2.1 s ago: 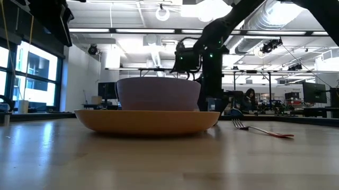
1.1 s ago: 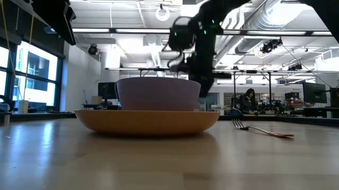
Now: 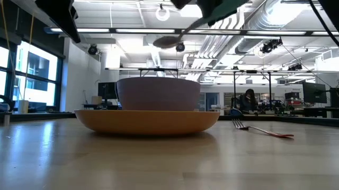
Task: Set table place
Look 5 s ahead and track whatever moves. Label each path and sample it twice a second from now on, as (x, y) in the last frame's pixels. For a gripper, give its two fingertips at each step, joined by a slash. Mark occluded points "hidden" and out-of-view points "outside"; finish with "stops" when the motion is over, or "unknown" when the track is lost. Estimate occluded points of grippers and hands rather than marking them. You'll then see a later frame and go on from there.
spoon with teal handle: (199, 22) (197, 40) (195, 58) (193, 77) (192, 78) (192, 78) (194, 76) (193, 79) (191, 82) stops
robot's left gripper: (80, 42)/(78, 39) (79, 42)/(78, 38) (79, 42)/(77, 39) (79, 42)/(78, 39) (79, 42)/(78, 38) (79, 42)/(78, 38) (82, 40)/(80, 37) (82, 40)/(80, 37) (82, 40)/(80, 37) (82, 40)/(80, 37) (90, 42)/(87, 38)
robot's right gripper: (209, 21)/(209, 22) (207, 52)/(207, 53) (198, 69)/(198, 70) (200, 78)/(201, 79) (200, 81)/(200, 81) (189, 82)/(189, 83) (201, 79)/(201, 80) (197, 79)/(200, 81) (195, 78)/(200, 82) (177, 55)/(183, 61) (186, 19)/(188, 21)

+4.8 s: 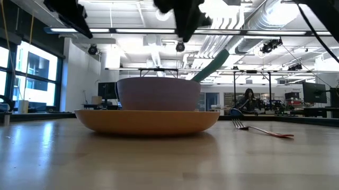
robot's left gripper: (91, 37)/(89, 33) (77, 43)/(76, 42) (74, 47)/(74, 47) (73, 52)/(73, 52) (76, 53)/(76, 53) (78, 54)/(78, 54) stops
robot's right gripper: (180, 40)/(184, 44) outside outside outside outside outside (264, 19)/(264, 19) (256, 33)/(256, 33) (255, 45)/(255, 45) (255, 48)/(255, 48) (262, 41)/(262, 41)

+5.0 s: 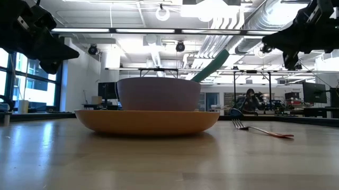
robot's left gripper: (78, 54)/(78, 54) (78, 54)/(78, 54) (78, 54)/(78, 54) (78, 53)/(78, 53) (78, 47)/(78, 47) (78, 47)/(78, 47) (82, 46)/(82, 46) (88, 42)/(88, 41) (88, 41)/(88, 41) (88, 41)/(88, 41) (85, 37)/(85, 37)
robot's right gripper: (262, 41)/(262, 41) (263, 45)/(263, 45) (263, 48)/(263, 48) stops

